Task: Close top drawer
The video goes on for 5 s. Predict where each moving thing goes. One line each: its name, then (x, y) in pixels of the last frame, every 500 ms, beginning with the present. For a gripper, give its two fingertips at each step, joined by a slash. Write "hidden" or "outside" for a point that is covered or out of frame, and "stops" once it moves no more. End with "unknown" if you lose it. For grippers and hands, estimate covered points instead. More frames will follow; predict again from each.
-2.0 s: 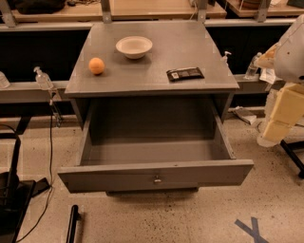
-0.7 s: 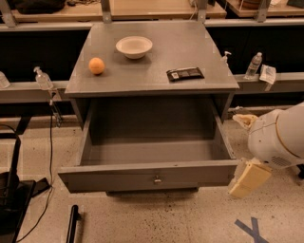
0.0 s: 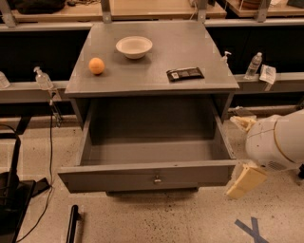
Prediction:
grey drawer with metal knob: (154, 141) (154, 141) (154, 141) (154, 141) (154, 141) (154, 140) (154, 134) (154, 131) (154, 127) stops
white gripper with yellow fingers: (231, 119)/(228, 196) (207, 129)/(209, 201) (194, 134)/(196, 202) (186, 137)/(188, 200) (181, 136)/(182, 196) (181, 130)/(179, 185) (181, 122)/(178, 175) (180, 116)/(176, 169) (178, 111)/(175, 162) (178, 106)/(173, 156) (184, 104)/(177, 153)

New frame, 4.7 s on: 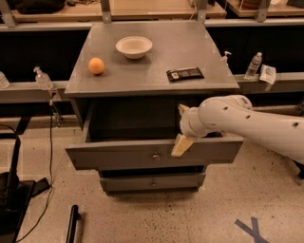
grey drawer with metal knob: (153, 125) (153, 125) (153, 125) (153, 125) (153, 125) (153, 125) (153, 125) (153, 125) (153, 125) (153, 124) (153, 112)
white gripper with yellow fingers: (179, 105)/(173, 155) (187, 104)/(178, 152) (192, 117)/(186, 143) (190, 136)/(188, 145) (189, 143)/(189, 147) (187, 148)/(187, 152) (181, 161)/(181, 165) (176, 168)/(176, 172) (174, 167)/(174, 170) (174, 163)/(174, 167) (173, 153)/(173, 156)

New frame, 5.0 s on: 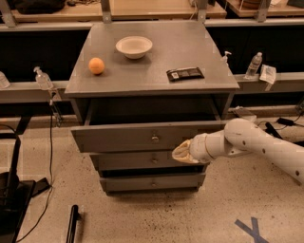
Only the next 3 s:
grey drawer with metal knob: (153, 112) (153, 112) (153, 110) (153, 108) (152, 105) stops
white gripper with yellow fingers: (173, 153)/(173, 156) (171, 150)/(171, 153) (171, 145)/(171, 148) (172, 140)/(172, 143) (172, 136)/(172, 139) (173, 134)/(173, 137) (176, 136)/(176, 139)

